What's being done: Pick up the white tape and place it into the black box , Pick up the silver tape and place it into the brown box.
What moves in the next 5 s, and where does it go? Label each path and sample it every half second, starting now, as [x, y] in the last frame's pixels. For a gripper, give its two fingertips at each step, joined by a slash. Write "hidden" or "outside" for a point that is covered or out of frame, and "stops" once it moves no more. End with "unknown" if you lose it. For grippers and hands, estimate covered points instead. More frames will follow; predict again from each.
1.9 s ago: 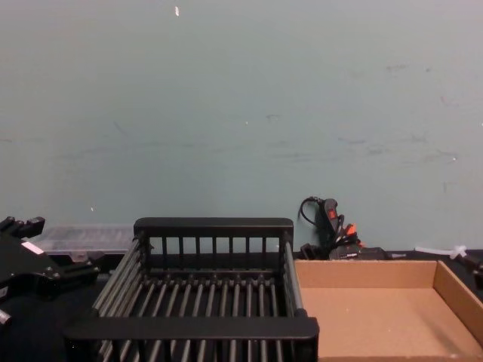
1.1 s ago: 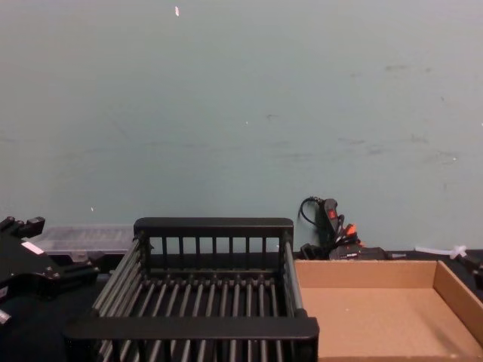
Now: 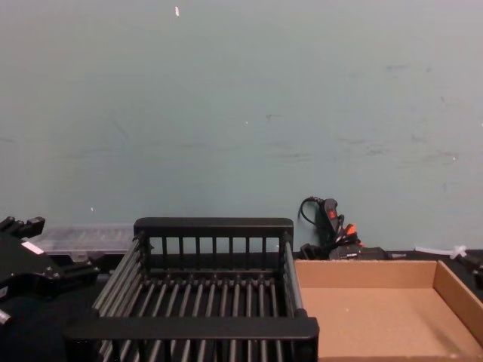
robot's right gripper: [468, 253]/outside [466, 249]/outside [467, 256]/outside [464, 288]/outside [479, 328]/outside outside outside outside outside outside outside

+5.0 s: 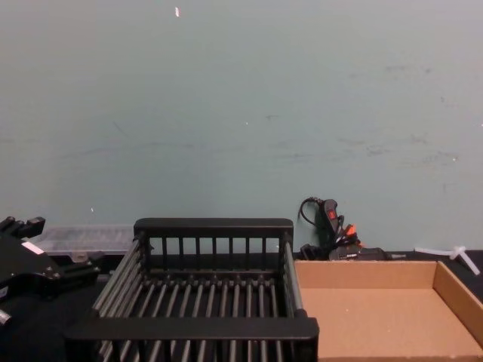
silver tape roll: hidden hidden hidden hidden [454, 326] [433, 285] [406, 265] [387, 271] [383, 281] [392, 302] [392, 303]
robot's right gripper: outside outside outside outside [470, 299]/[479, 295] [444, 246]/[452, 243] [416, 233]/[423, 231] [397, 245]/[404, 243] [394, 254]/[401, 252] [384, 255]/[407, 249] [374, 258]/[417, 246]

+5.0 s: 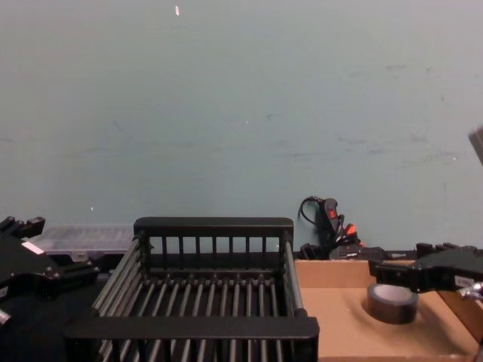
robot's right gripper: [374, 258]/[417, 246] [372, 258]/[419, 245] [376, 248]/[424, 234] [374, 258]/[423, 239] [366, 337]/[415, 304] outside outside outside outside outside outside

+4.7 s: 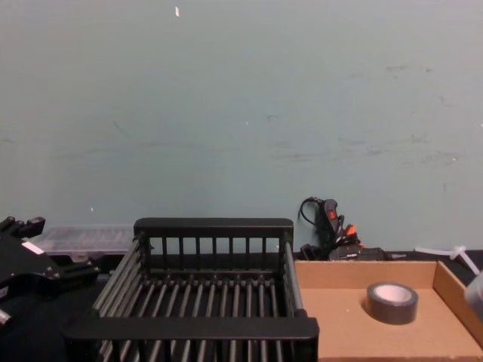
white tape roll: hidden hidden hidden hidden hidden hidden [311, 346] [281, 283] [253, 263] [226, 253] [221, 255]
robot's right gripper: outside outside outside outside outside outside/[354, 360] [334, 291]/[340, 285] [303, 229]/[309, 225] [273, 222]/[279, 219] [247, 218]/[253, 215] [245, 229]/[251, 226]

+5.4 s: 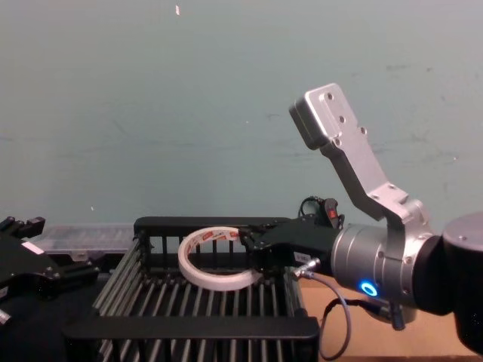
white tape roll: [221, 259] [228, 318] stops
robot's right gripper: [246, 228]/[252, 225] [232, 233]/[259, 220] [221, 238]/[270, 216] [221, 238]/[270, 215] [253, 193]/[304, 175] [339, 185]/[392, 170] [398, 225]/[453, 212] [405, 241]/[460, 228] stops

